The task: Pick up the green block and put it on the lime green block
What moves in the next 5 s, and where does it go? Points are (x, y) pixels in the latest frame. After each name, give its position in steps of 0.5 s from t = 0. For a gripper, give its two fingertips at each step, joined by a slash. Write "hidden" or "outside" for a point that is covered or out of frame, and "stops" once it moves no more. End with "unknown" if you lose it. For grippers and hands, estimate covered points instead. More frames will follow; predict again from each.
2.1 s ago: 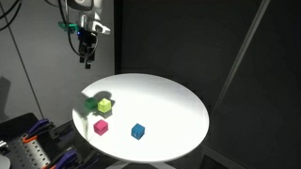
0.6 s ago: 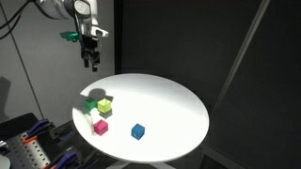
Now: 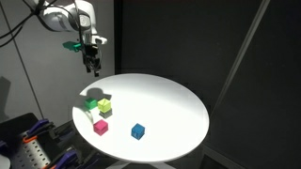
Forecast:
gripper: (97, 77)/(90, 73) (95, 83)/(89, 78) (94, 88)/(88, 84) (94, 89)/(88, 85) (94, 90)/(87, 85) (94, 92)/(88, 88) (93, 96)/(87, 91) (93, 99)/(87, 94) (95, 99)/(89, 95) stops

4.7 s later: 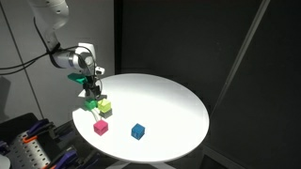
green block: (91, 104) (91, 104) (91, 104) (91, 104) (91, 104) (93, 100) (94, 96) (95, 92) (95, 89) (94, 87) (93, 86)
gripper: (97, 100)/(89, 96) (96, 102)/(88, 98) (95, 104)/(87, 100) (94, 104)/(89, 102) (93, 104)/(89, 102) (94, 100)/(89, 99) (96, 95)/(92, 93) (97, 91)/(92, 89) (96, 88)/(91, 87) (96, 85)/(90, 83) (95, 85)/(90, 83)

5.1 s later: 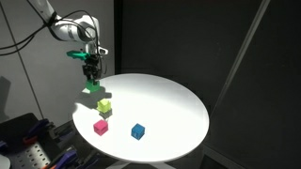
green block: (93, 86) (96, 88) (101, 90) (103, 92) (103, 95) (103, 96) stops
gripper: (95, 85)/(90, 83) (98, 87)/(93, 85) (103, 89)/(98, 87) (104, 91)/(100, 90) (105, 93)/(101, 92) (106, 95)/(101, 93) (105, 96)/(100, 94) (106, 96)/(100, 94) (107, 96)/(98, 92) (106, 93)/(97, 90) (103, 86)/(94, 83)

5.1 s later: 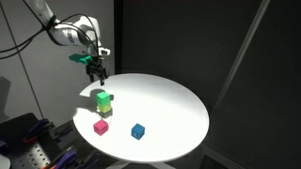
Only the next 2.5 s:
gripper: (102, 85)/(93, 82) (97, 82)/(88, 78) (94, 80)/(84, 75) (91, 76)/(81, 72) (89, 72)/(79, 68) (86, 69)/(77, 65)

